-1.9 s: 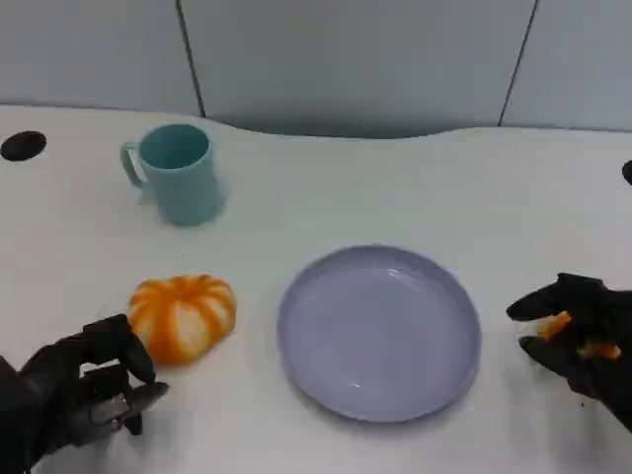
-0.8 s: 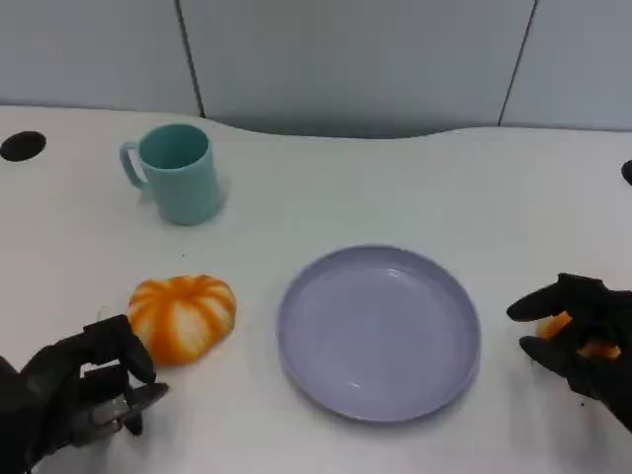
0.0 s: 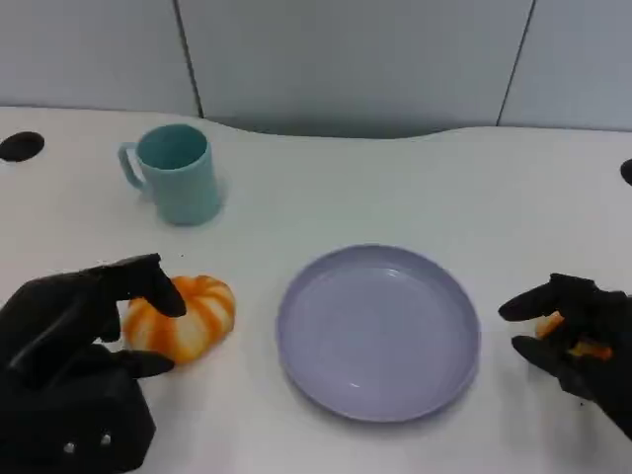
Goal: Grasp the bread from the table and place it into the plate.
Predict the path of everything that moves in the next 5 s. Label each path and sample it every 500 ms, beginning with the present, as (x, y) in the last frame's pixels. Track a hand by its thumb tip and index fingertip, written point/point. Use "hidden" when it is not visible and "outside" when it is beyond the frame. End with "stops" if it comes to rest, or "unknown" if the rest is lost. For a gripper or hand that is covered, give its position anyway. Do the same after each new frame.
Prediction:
orange striped ring bread: (182, 319) (182, 319) (182, 319) (182, 317) (183, 311) (183, 306) (184, 302) (185, 301) (189, 293) (203, 259) (218, 224)
left robot hand: (173, 364)/(181, 313) (175, 354)/(187, 271) (180, 346)/(193, 263) (182, 342)/(196, 261) (179, 344)/(192, 267) (176, 347)/(188, 272) (175, 347)/(185, 274) (179, 344)/(184, 272) (184, 335)/(185, 264) (197, 307)/(199, 233) (209, 279)/(212, 203)

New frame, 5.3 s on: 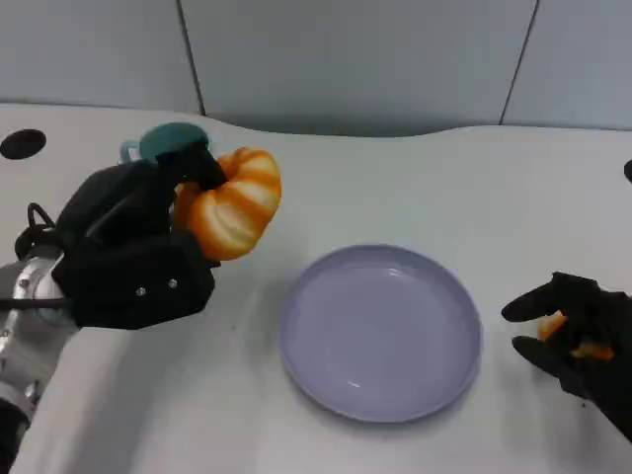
orange striped ring bread: (227, 203) (252, 207) (303, 213) (344, 227) (356, 258) (370, 300) (378, 349) stops
left robot hand: (216, 263)/(220, 185) (241, 268)/(246, 189) (286, 271)/(298, 193) (317, 282)/(341, 205) (319, 307)/(354, 232) (319, 320)/(373, 247) (309, 319)/(375, 247) (265, 303)/(309, 224) (221, 286)/(243, 200) (189, 343)/(193, 298) (190, 382)/(170, 370)

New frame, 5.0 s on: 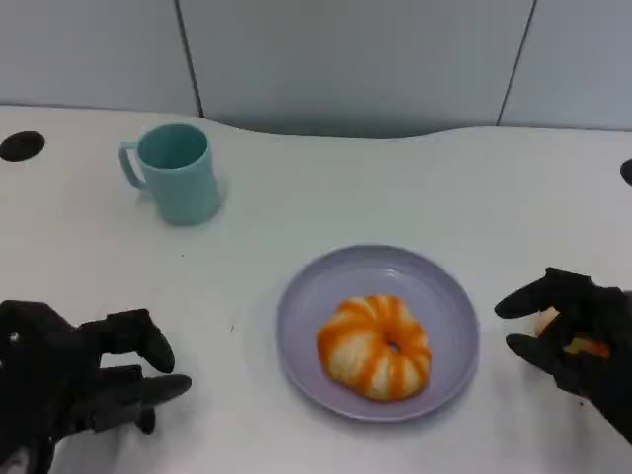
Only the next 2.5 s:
left robot hand: (190, 382)/(170, 370) (190, 379)/(171, 368) (190, 376)/(172, 365) (192, 373)/(173, 363) stops
right robot hand: (507, 339)/(496, 310) (509, 337)/(497, 308) (511, 335)/(499, 306) (512, 330)/(501, 301) stops

